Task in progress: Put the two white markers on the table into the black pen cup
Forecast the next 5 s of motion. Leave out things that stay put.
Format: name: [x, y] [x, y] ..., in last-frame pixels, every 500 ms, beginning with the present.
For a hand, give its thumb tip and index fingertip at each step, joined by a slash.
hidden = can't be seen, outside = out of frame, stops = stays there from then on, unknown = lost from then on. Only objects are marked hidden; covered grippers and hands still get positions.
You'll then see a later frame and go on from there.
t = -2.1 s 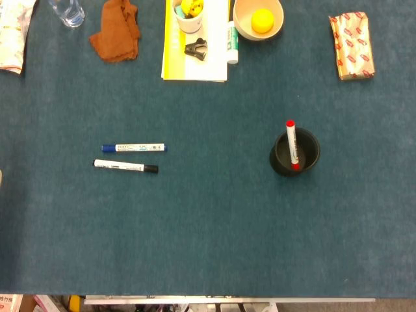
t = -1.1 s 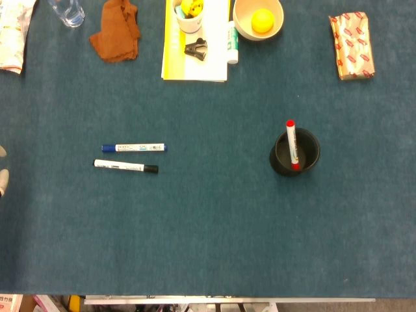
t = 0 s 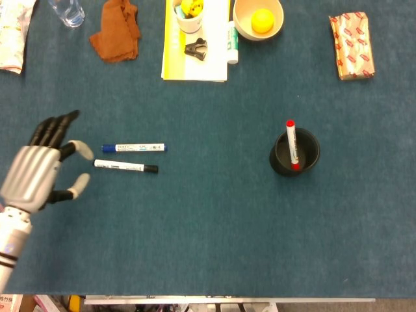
left robot hand: [87, 174]/[92, 158] [129, 172]/[138, 153] [138, 175]/[151, 148] [146, 178]/[158, 155] [147, 178]/[157, 159] [150, 177]/[159, 161] [148, 174]/[155, 162] [146, 172]/[152, 163] [145, 171]/[150, 165] [144, 172]/[148, 165] [143, 169]/[146, 162]

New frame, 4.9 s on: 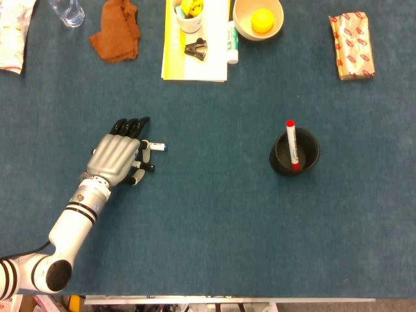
white marker with black cap: [124, 161] [123, 161] [119, 159] [108, 153] [100, 147] [96, 147] [93, 147] [90, 150] [88, 152] [86, 155] [85, 155]
left robot hand: [142, 170]/[146, 162] [142, 168]/[145, 161] [137, 166]/[139, 158] [126, 156]/[126, 147] [117, 149]/[117, 139] [113, 149]/[113, 138] [110, 149]/[110, 139] [108, 151]/[107, 141] [106, 153]/[105, 143] [103, 156]/[103, 146] [102, 157]/[102, 147]
right robot hand: outside outside outside [378, 168]/[390, 102] [358, 175]/[369, 110] [343, 179]/[356, 113] [328, 176]/[339, 112] [311, 180]/[317, 117] [295, 180]/[299, 118] [283, 180]/[287, 119] [282, 180]/[285, 121]

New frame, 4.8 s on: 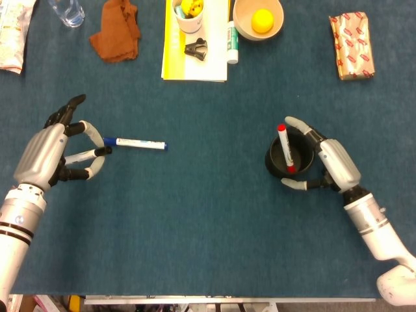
white marker with black cap: [85, 155] [85, 155] [88, 153] [109, 143] [149, 138] [190, 140] [219, 143] [229, 146] [224, 149] [221, 154] [238, 151]
black pen cup: [289, 155] [290, 155] [290, 155] [284, 151] [268, 146] [250, 145] [229, 146] [218, 153] [217, 152] [218, 152] [234, 143]
white marker with red cap: [286, 148] [287, 149] [287, 149] [281, 145] [264, 141] [246, 139] [224, 140] [212, 148] [213, 145] [216, 142] [230, 136]
left robot hand: [102, 157]/[101, 147] [102, 157]/[102, 147] [106, 155]/[106, 145] [128, 147]/[128, 135] [167, 143]/[168, 131] [205, 146]/[206, 133] [233, 149]/[234, 135] [243, 150]/[245, 136] [246, 154]/[254, 130] [248, 159]/[261, 123] [230, 154]/[241, 113]
right robot hand: [282, 180]/[285, 119] [281, 179]/[285, 124] [280, 177]/[284, 128] [274, 173]/[278, 122] [258, 170]/[260, 117] [242, 169]/[242, 116] [222, 170]/[222, 117] [211, 177]/[205, 125] [210, 177]/[205, 125] [210, 177]/[206, 125] [227, 169]/[222, 116]

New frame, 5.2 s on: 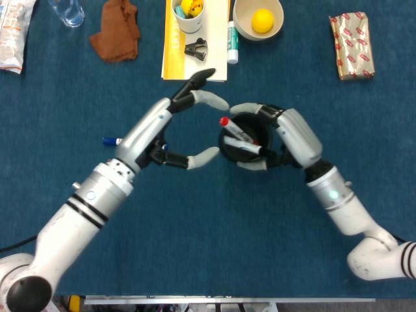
white marker with black cap: [248, 147] [293, 133] [328, 132] [351, 135] [357, 139] [356, 142] [354, 143] [353, 143] [352, 144] [351, 145] [349, 146]
black pen cup: [245, 138] [290, 122] [324, 120] [348, 122] [356, 126] [354, 128] [352, 130] [351, 131] [350, 132] [348, 133] [346, 134]
white marker with red cap: [239, 132] [285, 116] [320, 115] [345, 118] [353, 123] [352, 124] [349, 126] [348, 128] [347, 128] stops
left robot hand: [218, 150]/[228, 109] [168, 137]/[172, 104] [127, 136]/[127, 109] [138, 153]/[141, 133] [167, 159]/[171, 142] [169, 153]/[174, 138] [163, 151]/[167, 137] [158, 151]/[161, 139] [155, 151]/[156, 140] [152, 150]/[152, 141] [150, 148]/[149, 139]
right robot hand: [237, 163]/[231, 111] [278, 147]/[280, 92] [309, 145]/[318, 84] [331, 147]/[347, 87] [339, 151]/[356, 91] [338, 154]/[354, 93] [336, 155]/[351, 95] [334, 156]/[350, 97] [334, 157]/[349, 98] [332, 158]/[347, 99] [331, 158]/[345, 100]

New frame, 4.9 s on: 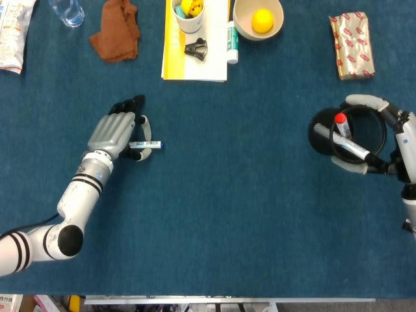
white marker with black cap: [350, 146] [346, 147] [334, 151] [321, 157] [307, 160] [293, 155] [278, 153] [266, 158] [253, 164] [244, 167] [243, 167]
white marker with blue cap: [131, 145] [131, 139] [131, 118] [135, 103] [161, 97] [201, 112] [235, 126] [257, 132] [261, 135] [259, 140] [257, 143]
black pen cup: [347, 134] [344, 135] [332, 140] [317, 145] [301, 148] [286, 146] [271, 146] [257, 150] [245, 157] [236, 161] [235, 161]
white marker with red cap: [344, 129] [341, 130] [328, 135] [313, 141] [296, 143] [282, 140] [268, 138] [254, 143] [242, 151] [233, 154] [231, 155]
left robot hand: [150, 149]/[149, 140] [150, 143]/[148, 134] [149, 121]/[146, 111] [154, 107]/[150, 96] [181, 101]/[177, 89] [220, 117]/[217, 104] [253, 131]/[250, 117] [272, 137]/[269, 123] [275, 138]/[271, 125] [274, 142]/[271, 128] [272, 144]/[268, 131]
right robot hand: [332, 158]/[346, 99] [328, 159]/[342, 100] [317, 164]/[327, 106] [305, 170]/[311, 114] [290, 172]/[293, 118] [275, 169]/[278, 117] [261, 167]/[262, 116] [249, 172]/[246, 122] [238, 181]/[233, 130] [230, 185]/[224, 133] [229, 185]/[223, 133]

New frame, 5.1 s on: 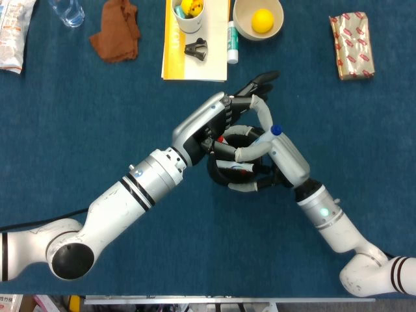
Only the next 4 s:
white marker with black cap: [243, 167] [244, 167] [257, 162] [263, 163] [266, 168] [267, 172] stops
white marker with blue cap: [257, 143] [252, 159] [263, 153] [270, 154] [272, 160] [274, 163] stops
black pen cup: [235, 161] [235, 161] [248, 155] [258, 157] [262, 161] stops
white marker with red cap: [231, 155] [232, 155] [244, 149] [253, 150] [256, 155] [256, 159] stops
left robot hand: [271, 145]/[268, 131] [269, 147]/[276, 125] [254, 144]/[261, 122] [229, 140]/[234, 119] [220, 139]/[224, 118] [218, 139]/[222, 118] [204, 136]/[208, 114] [152, 127]/[151, 104] [90, 136]/[88, 115]
right robot hand: [229, 185]/[223, 133] [229, 185]/[224, 133] [241, 179]/[235, 127] [250, 180]/[245, 130] [255, 184]/[248, 136] [259, 190]/[254, 125] [274, 196]/[271, 125] [338, 179]/[339, 113] outside

